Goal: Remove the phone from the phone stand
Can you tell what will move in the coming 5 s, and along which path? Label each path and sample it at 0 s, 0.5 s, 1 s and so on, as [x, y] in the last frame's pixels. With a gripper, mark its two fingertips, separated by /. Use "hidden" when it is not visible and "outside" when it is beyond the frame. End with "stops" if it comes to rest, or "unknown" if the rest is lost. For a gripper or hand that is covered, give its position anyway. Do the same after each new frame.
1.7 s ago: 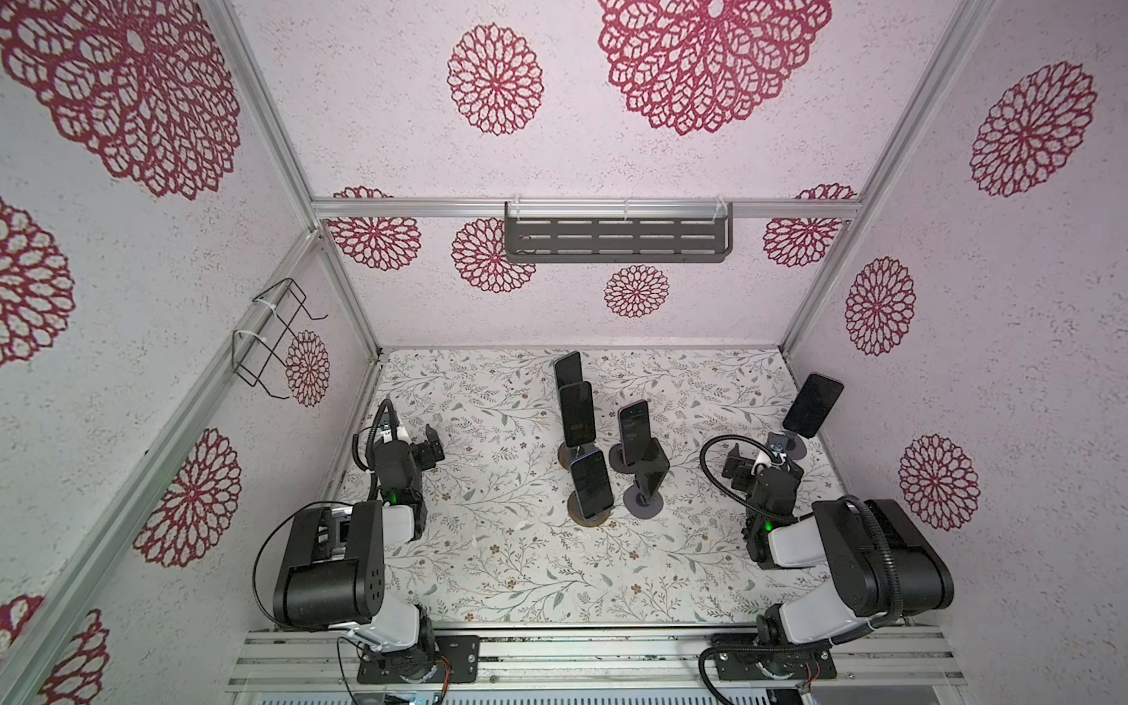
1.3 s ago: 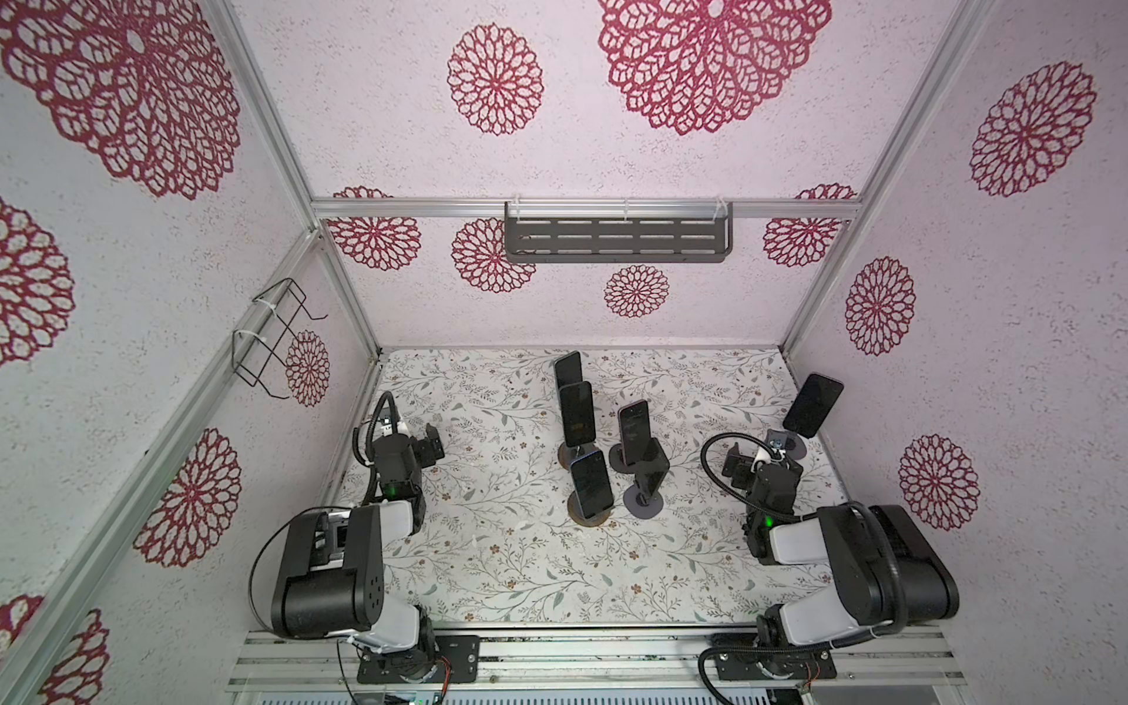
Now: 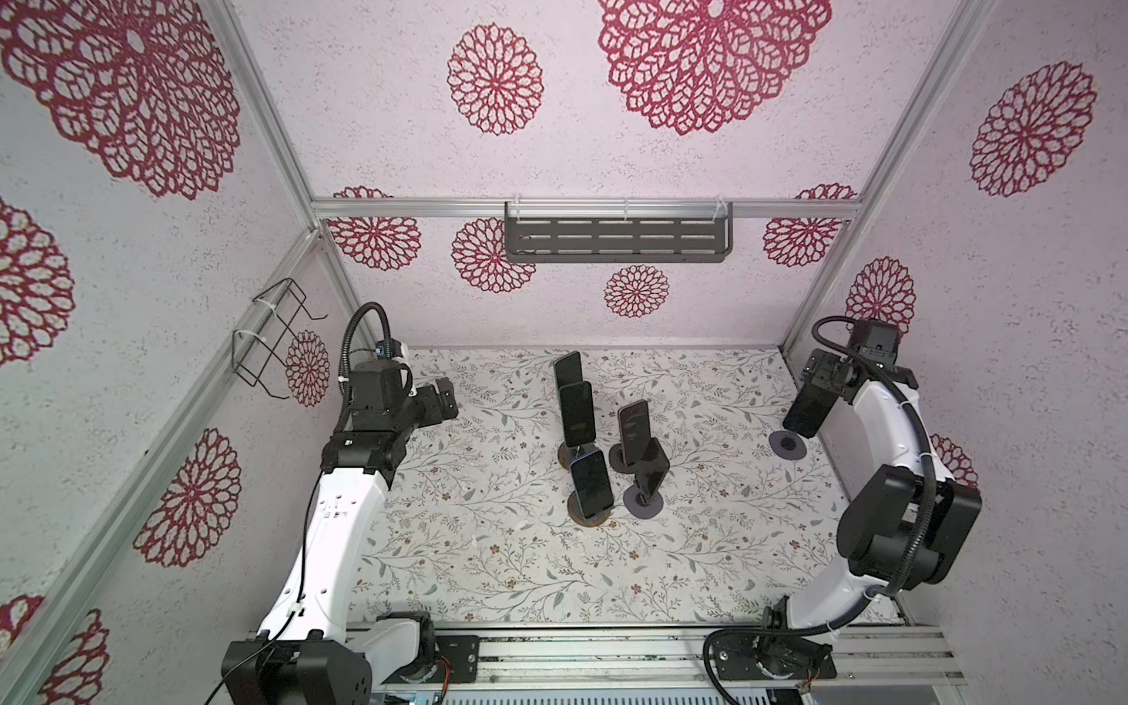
black phone: [812, 405] [812, 405] [812, 405] [812, 405] [813, 405] [817, 401] [810, 400] [780, 407] [755, 414] [741, 414] [735, 412]
robot's left gripper: [404, 397]/[451, 387] [406, 394]/[452, 383] [402, 394]/[448, 382] [399, 394]/[444, 381] [397, 395]/[442, 381] [396, 395]/[441, 381] [431, 390]/[476, 381] [574, 377]/[609, 393] [672, 383]/[690, 403] [705, 398]/[722, 419] [728, 408]/[736, 419]
robot's right gripper: [816, 369]/[865, 388] [803, 370]/[849, 388] [801, 375]/[843, 391] [807, 377]/[841, 390] [809, 377]/[844, 390] [816, 371]/[852, 384] [807, 368]/[843, 382] [776, 375]/[812, 388] [750, 382]/[783, 395] [736, 382]/[766, 394] [731, 380]/[760, 391]

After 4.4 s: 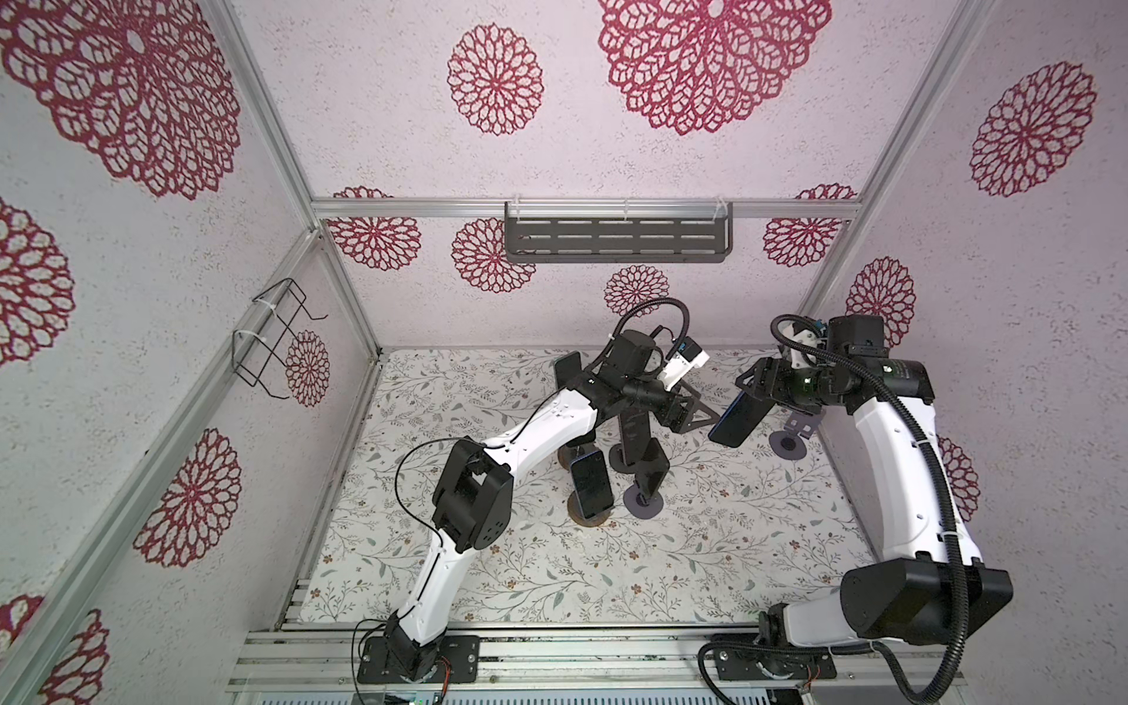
black phone: [742, 414] [736, 413] [735, 412] [708, 392] [647, 358] [633, 380] [634, 376] [635, 379] [643, 373] [642, 382] [636, 382]
robot's left gripper: [701, 397]/[718, 419] [726, 404]/[737, 419] [733, 411]/[735, 413] [712, 400]/[714, 402] [647, 363]/[649, 364] [628, 382]/[629, 382] [629, 377]/[630, 377] [630, 380]/[631, 380] [605, 370]/[638, 379] [618, 374]/[659, 396] [615, 379]/[653, 399]
robot's right gripper: [738, 382]/[769, 394] [733, 380]/[762, 391] [730, 379]/[758, 391] [742, 356]/[770, 371] [695, 364]/[703, 366] [670, 363]/[670, 359] [652, 364]/[655, 363] stops

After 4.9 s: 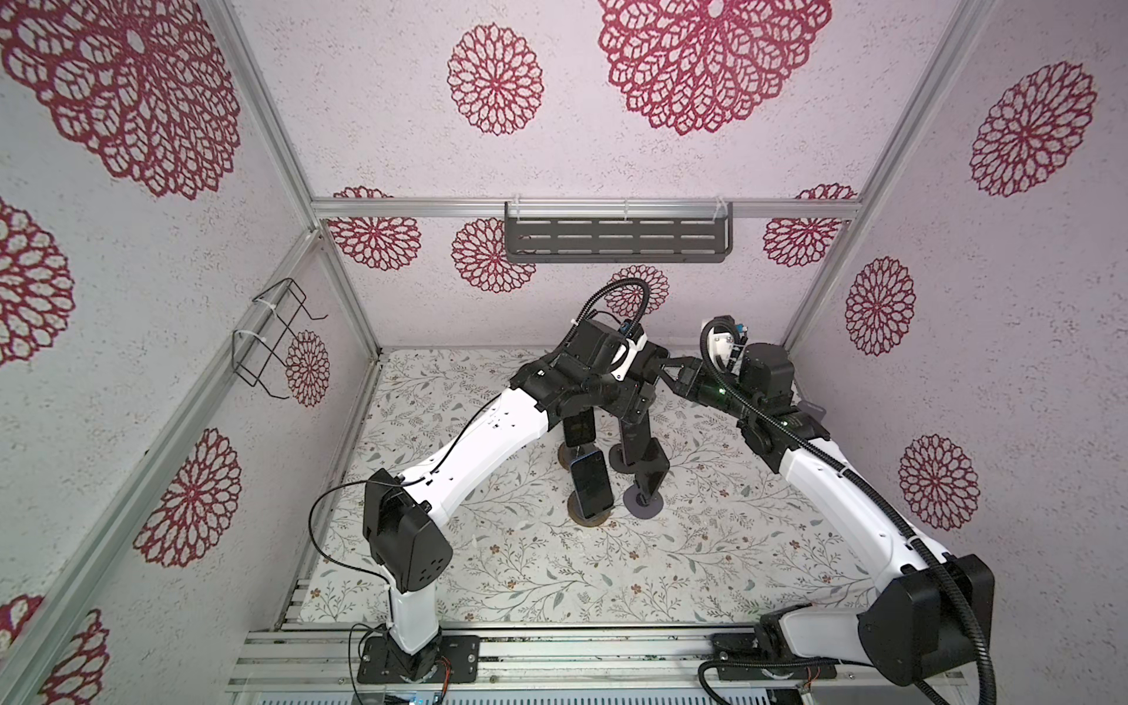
black phone: [636, 382] [636, 382] [605, 370] [538, 364] [506, 387] [515, 405] [517, 410] stops
robot's left gripper: [612, 377]/[652, 398] [618, 382]/[649, 398] [608, 381]/[640, 395] [497, 357]/[533, 360] [489, 406]/[520, 405] [501, 413]/[530, 411] [502, 419]/[530, 417] [506, 419]/[534, 418] [506, 420]/[537, 418] [507, 424]/[538, 422] [493, 396]/[530, 398]
robot's right gripper: [654, 363]/[655, 364] [651, 364]/[653, 365] [647, 348]/[665, 353] [696, 375]/[726, 382] [703, 428]/[735, 436] stops

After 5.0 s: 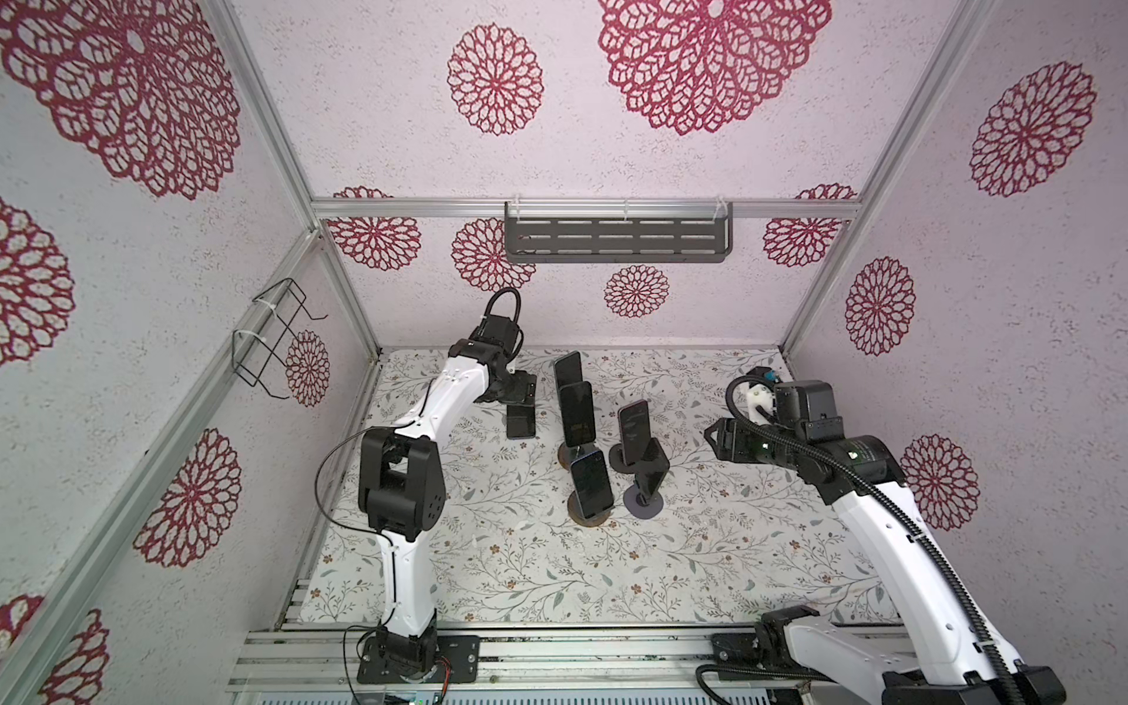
black phone: [650, 467] [650, 467] [650, 467] [652, 467] [654, 466] [656, 465] [659, 441] [649, 419] stops
robot's left gripper: [493, 396]/[530, 398] [483, 384]/[523, 389] [512, 409]/[550, 428] [514, 412]/[551, 430] [509, 410]/[548, 429] [513, 409]/[552, 428] [549, 397]/[585, 424] [604, 407]/[632, 447] [628, 406]/[655, 443] [635, 402]/[660, 438] [637, 403]/[661, 438]
robot's right gripper: [706, 435]/[737, 436] [668, 453]/[692, 448] [659, 459]/[683, 456] [656, 462]/[674, 461] [660, 462]/[667, 462] [664, 460]/[670, 459] [671, 435]/[676, 434] [672, 413]/[677, 412] stops

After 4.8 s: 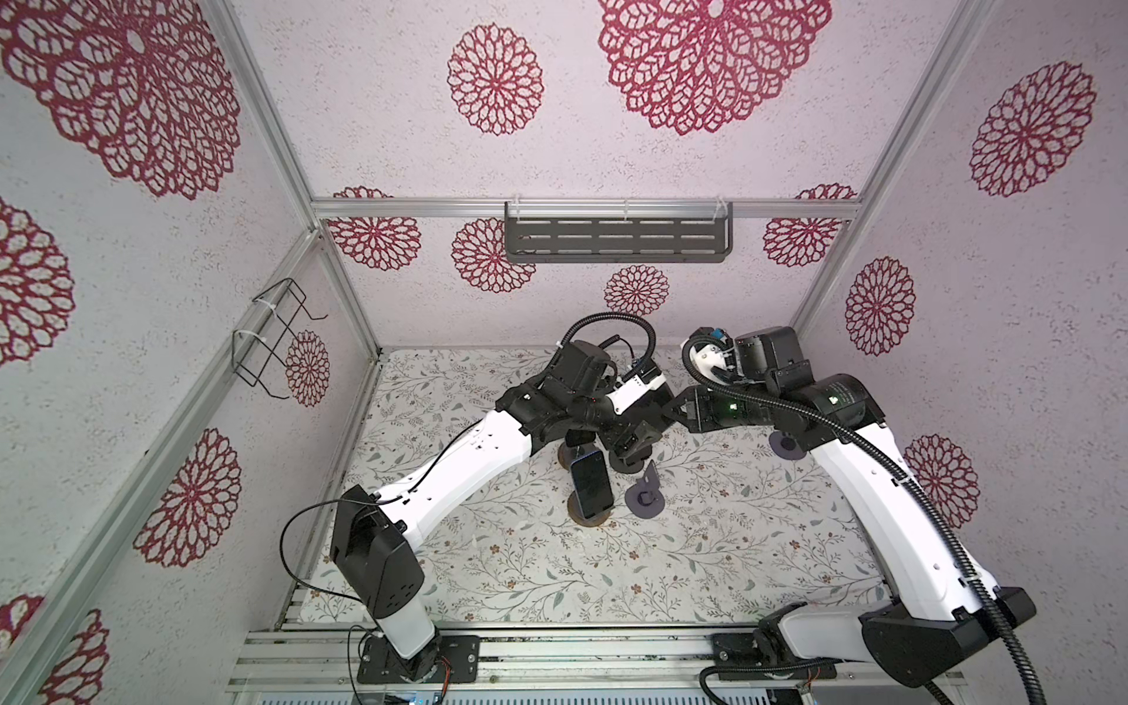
black phone: [647, 416] [648, 415] [650, 413] [650, 412] [650, 412] [651, 412] [650, 411] [587, 381] [493, 375] [468, 396] [480, 411]
robot's left gripper: [638, 404]/[659, 437] [639, 401]/[661, 435] [639, 401]/[661, 434] [640, 404]/[660, 434] [639, 401]/[662, 432] [640, 399]/[665, 433] [642, 402]/[664, 431] [601, 379]/[630, 400] [436, 366]/[472, 363] [459, 395]/[488, 391] [471, 411]/[498, 407]
robot's right gripper: [666, 410]/[670, 409] [667, 408]/[672, 408] [667, 407]/[672, 406] [668, 405]/[673, 405] [669, 402]/[674, 402] [669, 405]/[673, 405] [669, 403]/[674, 403] [693, 397]/[720, 396] [703, 406]/[732, 407] [711, 421]/[740, 422] [710, 428]/[739, 429]

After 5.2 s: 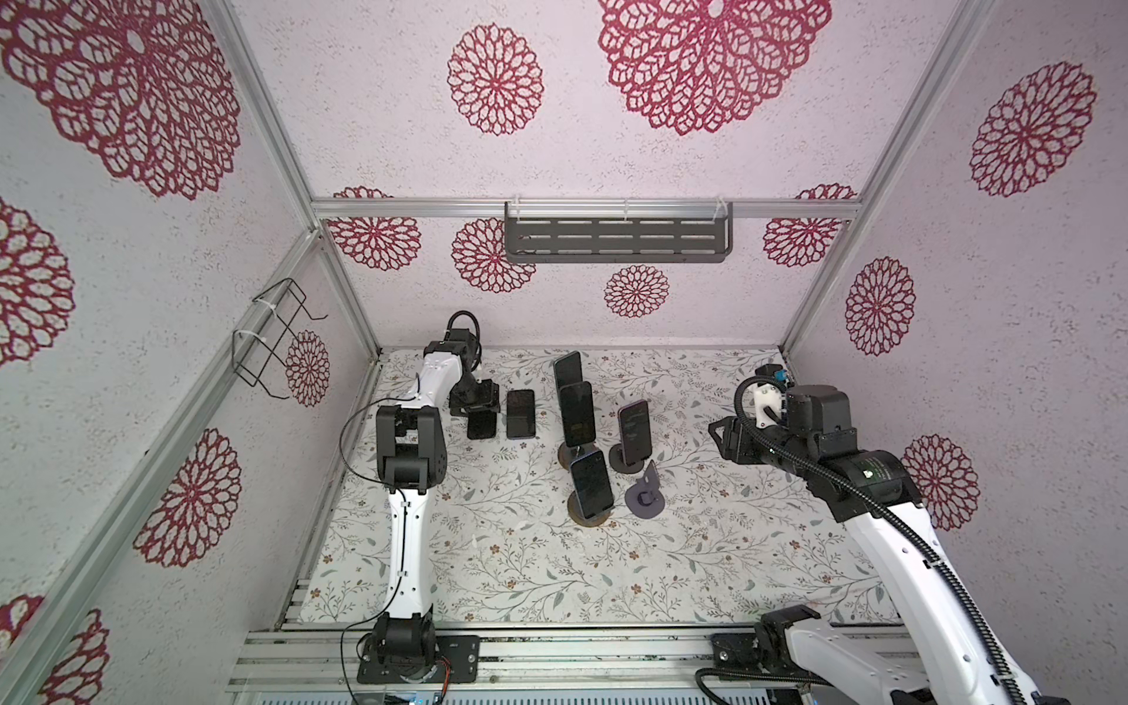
robot's left gripper: [472, 415]/[499, 411] [475, 417]/[506, 412] [479, 420]/[511, 413] [478, 419]/[512, 412] [468, 383]/[507, 381] [506, 436]/[545, 441] [518, 450]/[556, 454] [520, 443]/[559, 448] [522, 444]/[560, 449] [520, 444]/[559, 449] [533, 416]/[573, 424]
robot's right gripper: [710, 428]/[739, 429] [709, 428]/[737, 429] [709, 427]/[737, 428] [709, 430]/[737, 431] [707, 439]/[736, 440] [675, 434]/[701, 433] [625, 419]/[665, 409] [614, 420]/[652, 408] [614, 416]/[648, 407] [618, 415]/[648, 407] [623, 412]/[653, 404]

